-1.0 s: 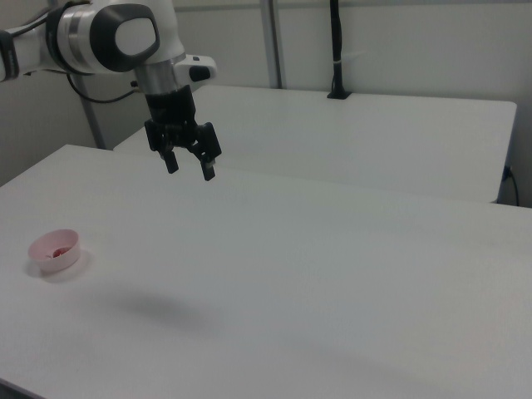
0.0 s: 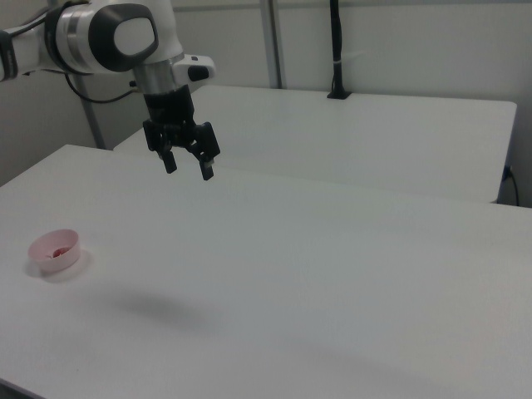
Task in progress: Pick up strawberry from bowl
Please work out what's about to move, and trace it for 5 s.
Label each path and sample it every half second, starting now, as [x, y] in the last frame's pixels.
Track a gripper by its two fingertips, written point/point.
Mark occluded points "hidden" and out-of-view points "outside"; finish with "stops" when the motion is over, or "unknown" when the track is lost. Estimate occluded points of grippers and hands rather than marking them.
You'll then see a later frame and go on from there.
red strawberry: [60, 254] [60, 254] [60, 254] [60, 254] [62, 255] [65, 252] [69, 235] [72, 218] [105, 235] [144, 260] [183, 285]
gripper: [209, 177]/[175, 171] [157, 184]/[122, 182] [80, 210]/[49, 209] [68, 238]/[44, 239] [74, 257]/[49, 260] [64, 263]/[52, 265] [60, 253]/[55, 254] [62, 222]/[60, 223] [90, 207]/[88, 207] [155, 257]/[153, 257] [165, 284]/[159, 282]

